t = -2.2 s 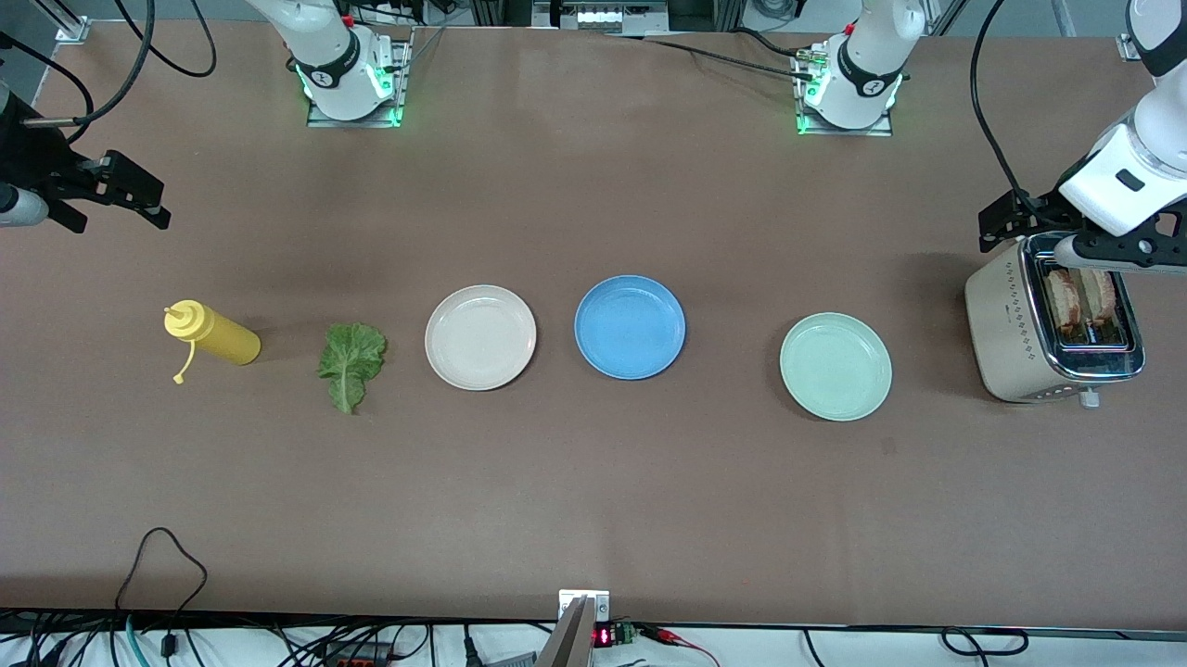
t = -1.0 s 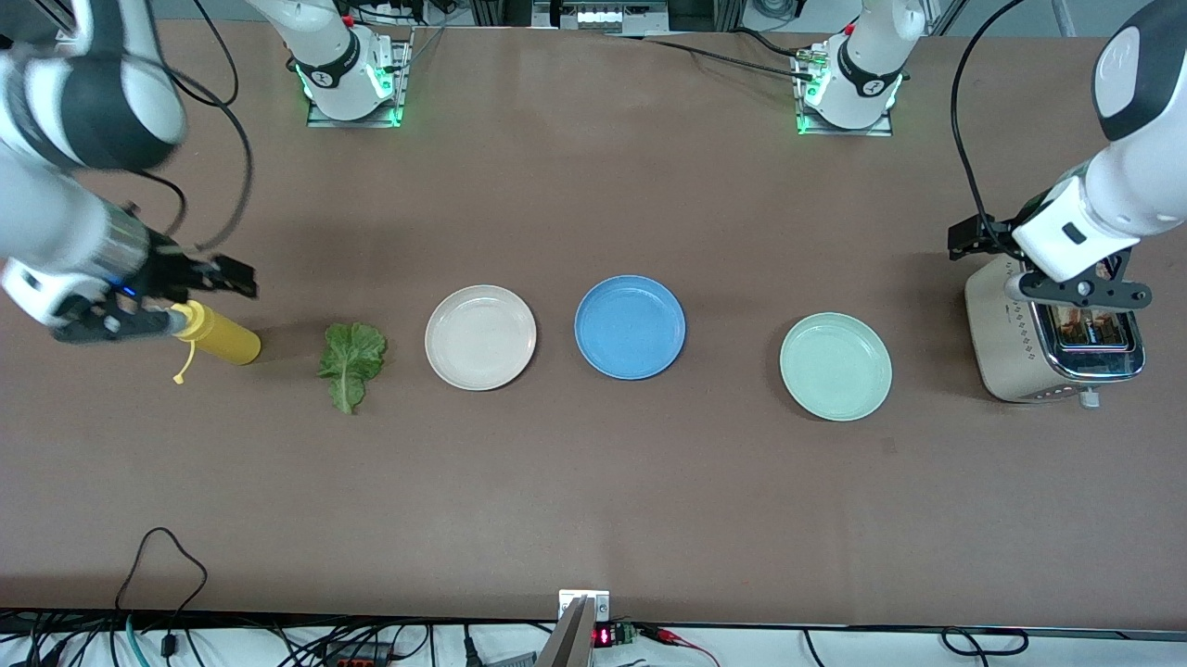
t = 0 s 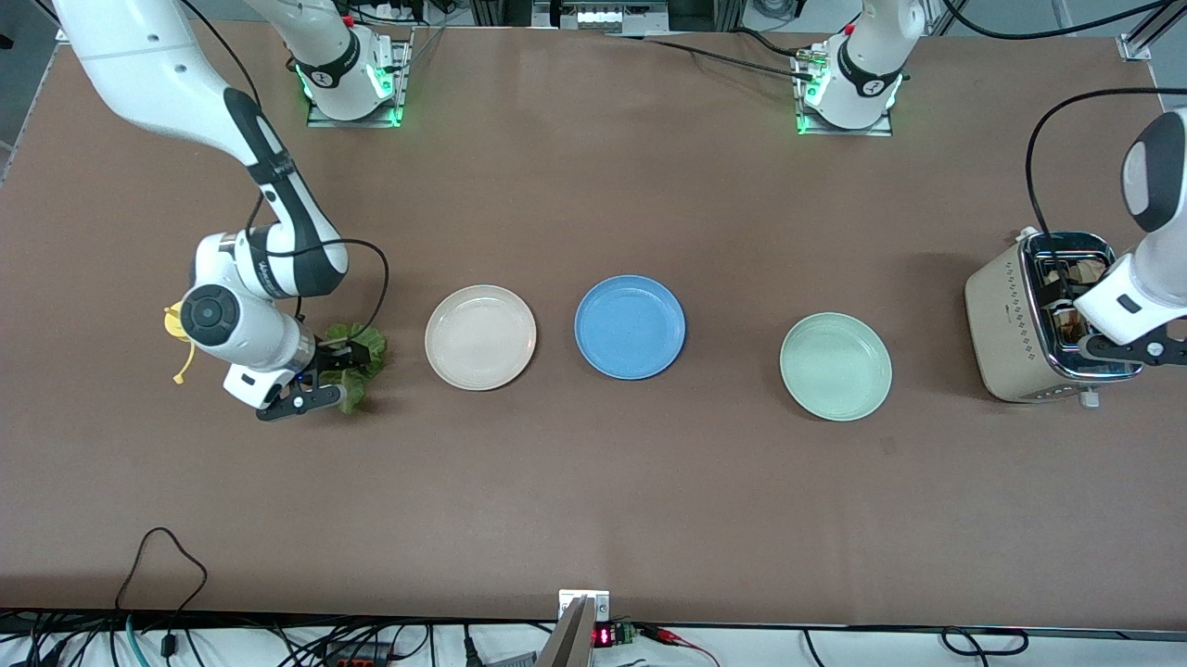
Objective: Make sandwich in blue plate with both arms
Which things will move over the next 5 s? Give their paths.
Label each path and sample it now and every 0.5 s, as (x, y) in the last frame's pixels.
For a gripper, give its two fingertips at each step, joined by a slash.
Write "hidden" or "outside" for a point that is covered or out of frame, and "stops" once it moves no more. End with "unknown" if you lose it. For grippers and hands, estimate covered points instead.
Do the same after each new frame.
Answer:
green lettuce leaf: (351, 363) (351, 363) (351, 365) (351, 367) (325, 357) (305, 338) (331, 331) (376, 329) (421, 328) (479, 325) (530, 328)
slice of bread: (1063, 302) (1063, 302) (1067, 305) (1071, 307) (1034, 318) (914, 315) (795, 311) (703, 316) (616, 321) (619, 321) (626, 325)
robot's left gripper: (1054, 308)/(1131, 313) (1038, 304)/(1102, 308) (1064, 291)/(1080, 292) (1085, 294)/(1091, 295) (1103, 286)/(1111, 287) (935, 296)/(941, 298) (776, 271)/(780, 273) (686, 306)/(688, 307) (637, 310)/(639, 312) (639, 310)/(640, 312) (647, 309)/(659, 322)
robot's right gripper: (308, 382)/(357, 369) (316, 395)/(356, 383) (333, 399)/(352, 393) (338, 401)/(340, 400) (309, 400)/(311, 399) (291, 371)/(293, 370) (330, 355)/(331, 353) (363, 351)/(364, 349) (420, 334)/(421, 332) (473, 332)/(474, 330) (519, 339)/(520, 337)

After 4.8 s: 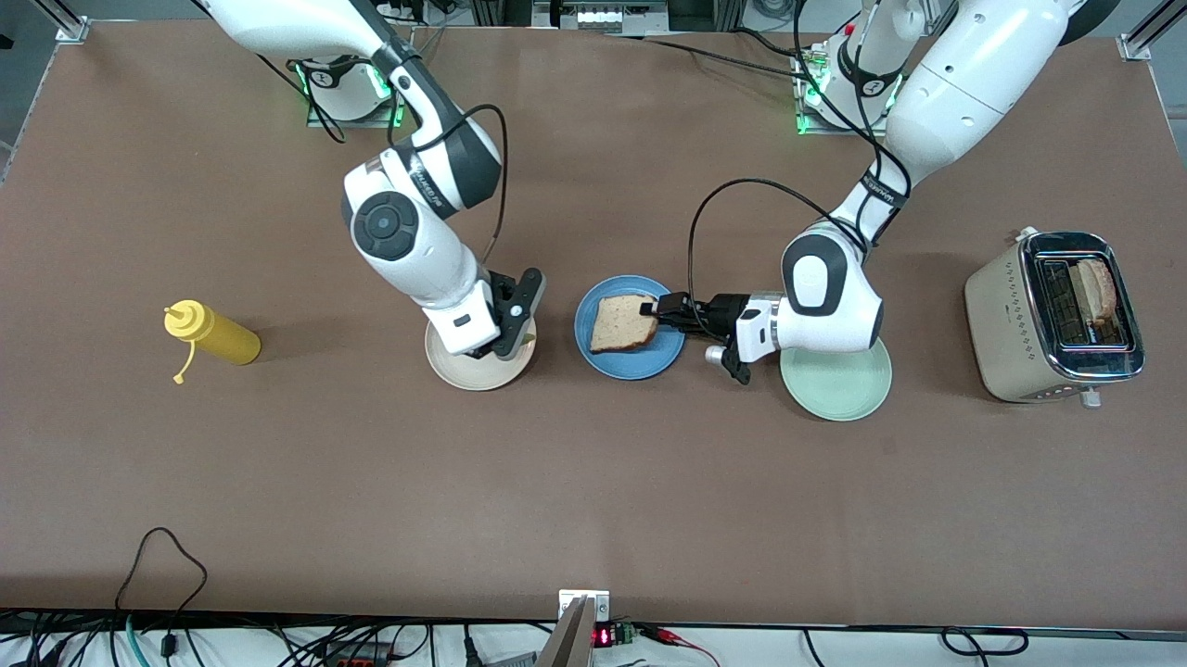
green lettuce leaf: (514, 328) (567, 328) (629, 332) (633, 337) stops
robot's left gripper: (641, 309)/(650, 317) (689, 303)/(715, 332) (753, 281)/(789, 314) (858, 288)/(912, 323) (990, 312)/(1065, 331) (984, 304)/(1059, 316) (987, 284)/(1061, 291) stops
robot's right gripper: (506, 338)/(507, 336) (555, 340)/(556, 338) (622, 343)/(623, 342) (644, 347)/(645, 345) (621, 358)/(639, 331) (514, 363)/(556, 320) (330, 400)/(382, 352) (195, 348)/(238, 291) (121, 312)/(148, 251) (127, 328)/(148, 273) (164, 347)/(182, 298)

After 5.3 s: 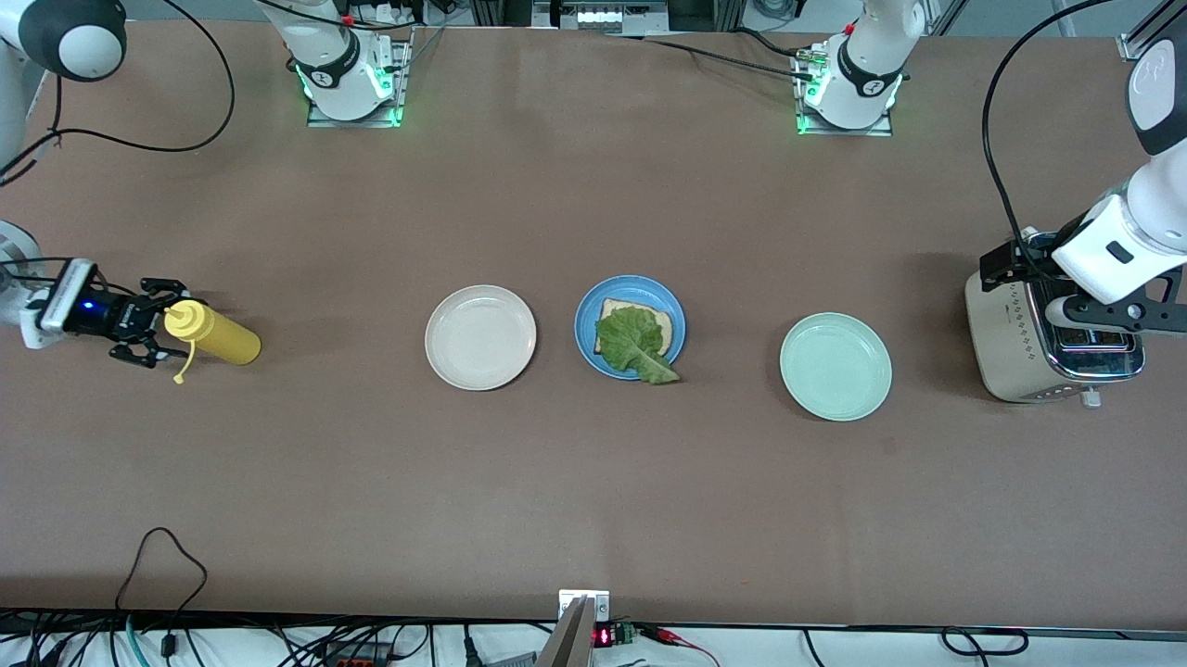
yellow squeeze bottle: (213, 332) (213, 332) (213, 333) (225, 344) (275, 376) (362, 397) (447, 415) (507, 392) (513, 379) (536, 356) (545, 348)
robot's right gripper: (185, 352)/(203, 305) (203, 358)/(220, 312) (219, 360)/(234, 316) (242, 357)/(249, 330) (293, 391)/(296, 369) (384, 424)/(386, 400) (459, 433)/(461, 409) (520, 410)/(519, 388) (520, 399)/(516, 379) (539, 379)/(531, 361) (546, 374)/(538, 357)

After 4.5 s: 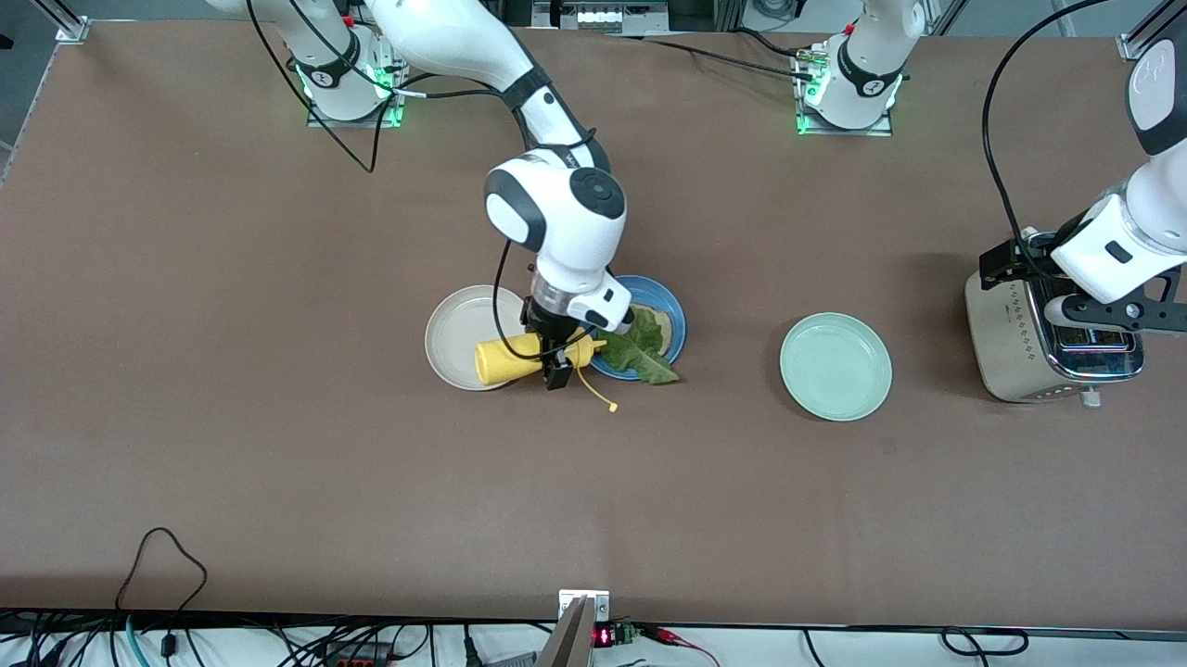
yellow squeeze bottle: (536, 356) (545, 348) (507, 366) (383, 388) (270, 364) (203, 349) (207, 346) (200, 339) stops
slice of bread: hidden hidden hidden hidden hidden (1094, 295) (1094, 295) (1107, 298) (1081, 307) (943, 310) (765, 275)
robot's left gripper: (986, 282)/(1059, 289) (985, 282)/(1059, 289) (968, 278)/(1038, 285) (1019, 292)/(1088, 292) (1084, 310)/(1155, 318) (1082, 292)/(1131, 298) (1094, 293)/(1102, 293) (1127, 284)/(1133, 284) (1102, 295)/(1109, 297) (962, 296)/(968, 299) (785, 272)/(789, 275)
robot's right gripper: (538, 380)/(531, 361) (547, 374)/(538, 357) (509, 387)/(505, 367) (402, 406)/(401, 381) (285, 387)/(285, 361) (230, 365)/(232, 342) (231, 358)/(235, 337) (220, 355)/(226, 329) (173, 358)/(186, 309) (100, 336)/(114, 284) (41, 344)/(67, 286)

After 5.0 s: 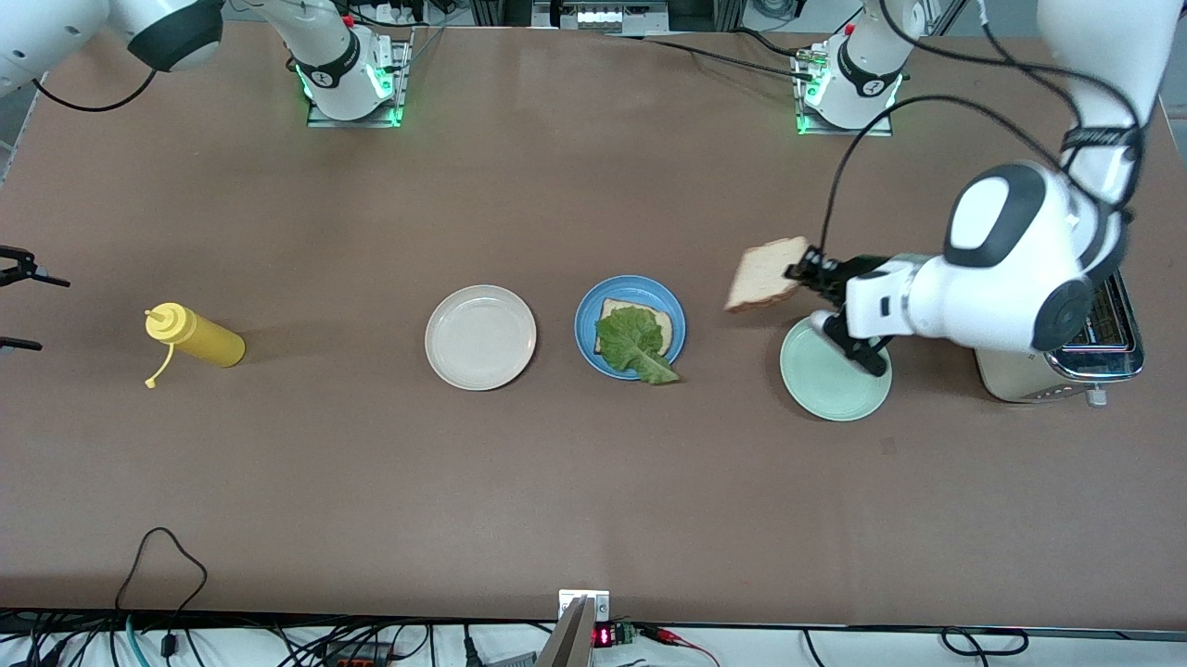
slice of bread: (766, 274) (649, 311) (633, 319) stops
robot's left gripper: (786, 272)/(790, 275) (674, 308)/(677, 311) (654, 315)/(655, 317) (654, 317)/(661, 326) (684, 320)/(705, 353) (742, 306)/(770, 344) (839, 269)/(884, 308) (940, 261)/(1011, 288) (980, 247)/(1055, 258) (973, 230)/(1048, 241) (967, 229)/(1042, 241)
robot's right gripper: (41, 344)/(67, 286) (44, 350)/(77, 295) (85, 367)/(127, 315) (98, 351)/(152, 307) (107, 300)/(175, 271) (113, 248)/(187, 226) (101, 246)/(176, 228) (101, 247)/(177, 230) (102, 245)/(180, 232) (95, 245)/(174, 231) (87, 245)/(168, 232)

